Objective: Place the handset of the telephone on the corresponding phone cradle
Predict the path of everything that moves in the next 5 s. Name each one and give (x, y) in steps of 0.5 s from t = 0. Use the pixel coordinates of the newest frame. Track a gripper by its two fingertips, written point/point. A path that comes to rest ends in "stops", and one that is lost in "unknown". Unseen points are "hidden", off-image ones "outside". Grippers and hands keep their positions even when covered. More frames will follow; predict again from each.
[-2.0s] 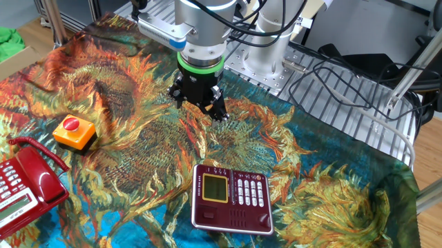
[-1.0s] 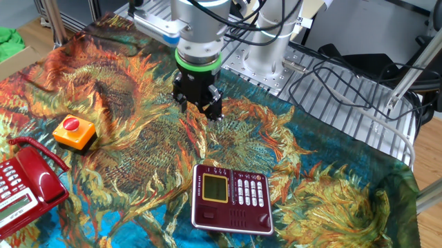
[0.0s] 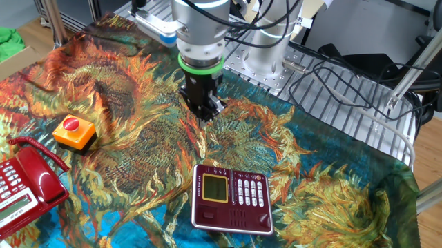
gripper: (203, 126)/(203, 126) (207, 131)/(207, 131) (206, 134)/(206, 134) (205, 142)/(205, 142) (211, 159)/(211, 159) (208, 179)/(208, 179) (205, 184)/(205, 184) stops

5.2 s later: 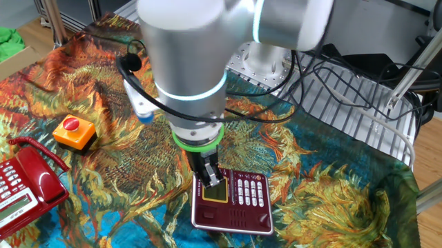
gripper: (206, 183)/(206, 183) (207, 199)/(207, 199) (204, 223)/(203, 218) (199, 246)/(194, 231) outside/(187, 232) outside/(189, 242) outside/(190, 247) outside outside outside outside

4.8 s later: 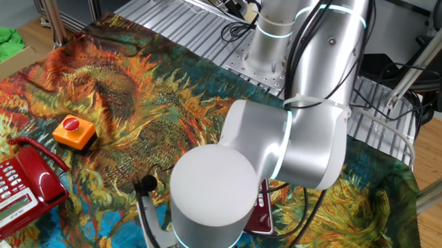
dark red telephone handset: hidden hidden hidden (219, 240) (223, 223) (229, 213) (232, 206) stops
gripper: outside outside outside outside/(213, 227) (226, 229)/(222, 209) (230, 221)/(227, 202) (232, 216)/(229, 198) stops

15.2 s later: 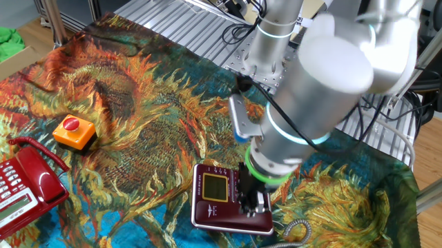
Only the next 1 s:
gripper: (243, 206)/(241, 198) (245, 192)/(245, 192) (242, 187)/(242, 187)

